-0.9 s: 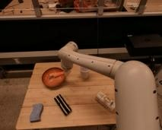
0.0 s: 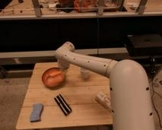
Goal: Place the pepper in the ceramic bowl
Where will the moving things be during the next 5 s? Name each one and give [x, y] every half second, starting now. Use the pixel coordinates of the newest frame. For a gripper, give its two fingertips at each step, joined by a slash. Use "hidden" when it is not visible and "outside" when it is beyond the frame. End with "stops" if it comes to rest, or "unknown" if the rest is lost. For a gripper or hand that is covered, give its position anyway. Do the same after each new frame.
orange pepper: [56, 74] [55, 73] [55, 73] [54, 72] [54, 72] [54, 72] stops
robot's right gripper: [61, 72]/[61, 71] [61, 71]/[60, 70] [60, 71]/[60, 70] [59, 71]/[59, 70] [59, 70]/[59, 69] [59, 70]/[59, 69] [59, 70]/[58, 69] [59, 69]/[58, 69] [59, 71]/[57, 67] stops

